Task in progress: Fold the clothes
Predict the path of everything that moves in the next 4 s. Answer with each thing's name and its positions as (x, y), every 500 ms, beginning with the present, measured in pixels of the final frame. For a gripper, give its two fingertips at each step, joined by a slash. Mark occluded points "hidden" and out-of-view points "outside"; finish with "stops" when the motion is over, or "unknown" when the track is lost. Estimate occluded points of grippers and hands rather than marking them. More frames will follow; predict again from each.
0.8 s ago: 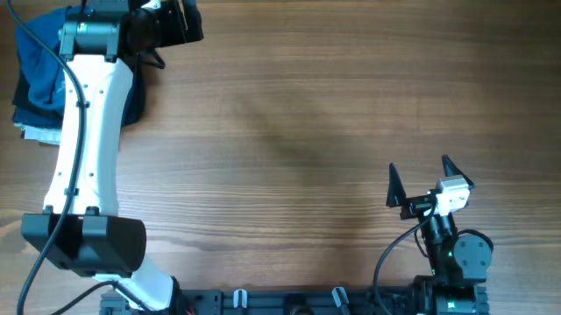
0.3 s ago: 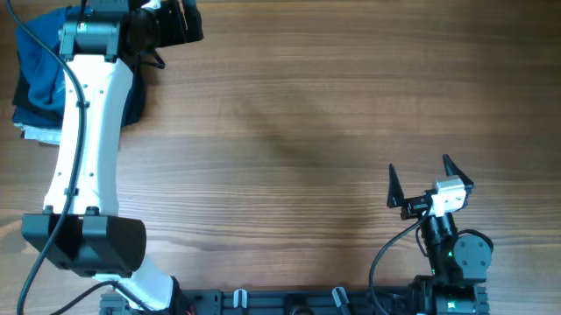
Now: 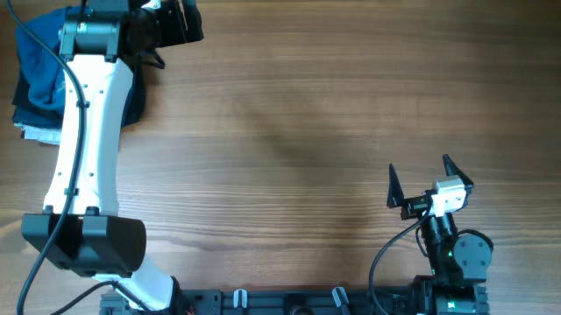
robot's left gripper: (151, 26)/(199, 19) (140, 2)/outside (133, 78)/(184, 76) (151, 160)/(193, 160) (152, 167)/(194, 168) stops

